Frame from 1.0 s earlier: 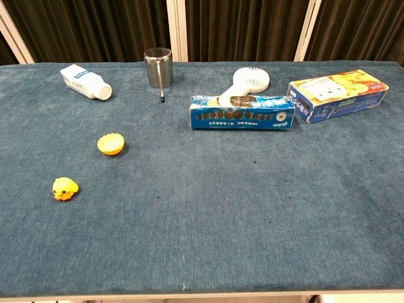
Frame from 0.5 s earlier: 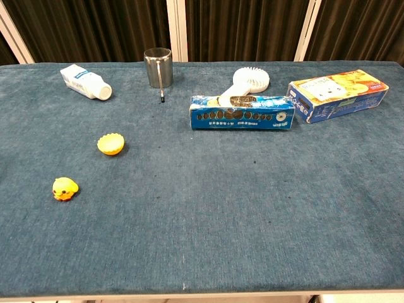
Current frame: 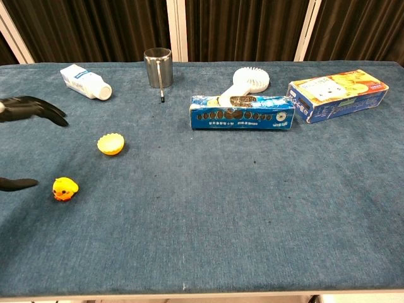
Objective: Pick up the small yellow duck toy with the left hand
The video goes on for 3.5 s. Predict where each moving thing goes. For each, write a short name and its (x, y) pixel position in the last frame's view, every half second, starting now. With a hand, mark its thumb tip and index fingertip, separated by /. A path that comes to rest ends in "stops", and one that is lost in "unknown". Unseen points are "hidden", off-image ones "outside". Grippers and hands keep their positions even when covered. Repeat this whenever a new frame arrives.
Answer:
small yellow duck toy: (65, 189) (65, 189) (65, 187) (70, 174) (106, 133) (112, 136) (112, 140) (111, 140)
left robot hand: (37, 182)/(68, 125) (54, 197)/(71, 167) (64, 195)/(76, 174) (71, 182)/(79, 167) (107, 140)/(114, 126) (115, 141)/(121, 129) (112, 142)/(122, 126) (61, 115)/(74, 88)

